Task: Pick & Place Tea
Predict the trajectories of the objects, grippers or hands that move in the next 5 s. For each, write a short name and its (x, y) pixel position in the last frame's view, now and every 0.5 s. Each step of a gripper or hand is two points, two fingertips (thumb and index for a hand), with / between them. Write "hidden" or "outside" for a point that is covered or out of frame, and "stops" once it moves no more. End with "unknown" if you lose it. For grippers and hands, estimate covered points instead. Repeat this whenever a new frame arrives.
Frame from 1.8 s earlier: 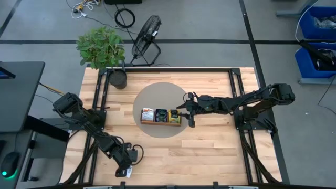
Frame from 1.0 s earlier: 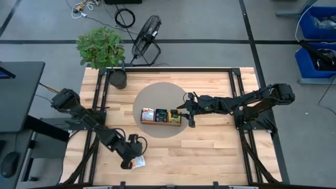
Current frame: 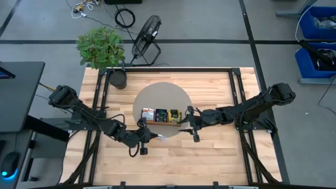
white and orange tea packet: (161, 138) (165, 130) (164, 130) (161, 131) (157, 134) (153, 124) (148, 115) (148, 114) (148, 115) stops
robot's left gripper: (157, 136)/(157, 136) (160, 129)/(160, 129) (160, 128)/(160, 128) (156, 134)/(156, 134) (153, 133)/(153, 133) (145, 120)/(145, 120) (141, 115)/(141, 115) (142, 109)/(142, 109) (143, 112)/(143, 112) (145, 114)/(145, 115) (144, 117)/(145, 118)

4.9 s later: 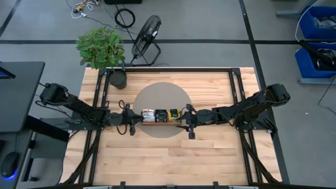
robot's left gripper: (144, 117)/(145, 118) (144, 117)/(144, 119) (139, 115)/(139, 116) (135, 113)/(135, 114) (131, 109)/(132, 109) (128, 108)/(128, 108) (127, 111)/(127, 111) (130, 116)/(130, 116) stops
robot's right gripper: (176, 126)/(175, 120) (175, 126)/(174, 120) (178, 118)/(178, 118) (193, 114)/(193, 114) (204, 106)/(204, 106) (209, 105)/(209, 105) stops

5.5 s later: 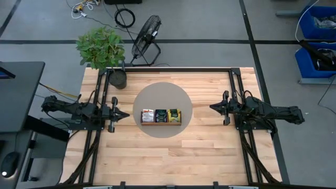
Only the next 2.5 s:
human hand: outside outside outside (0, 173)/(5, 166) (0, 168)/(6, 161) (0, 164)/(7, 157)

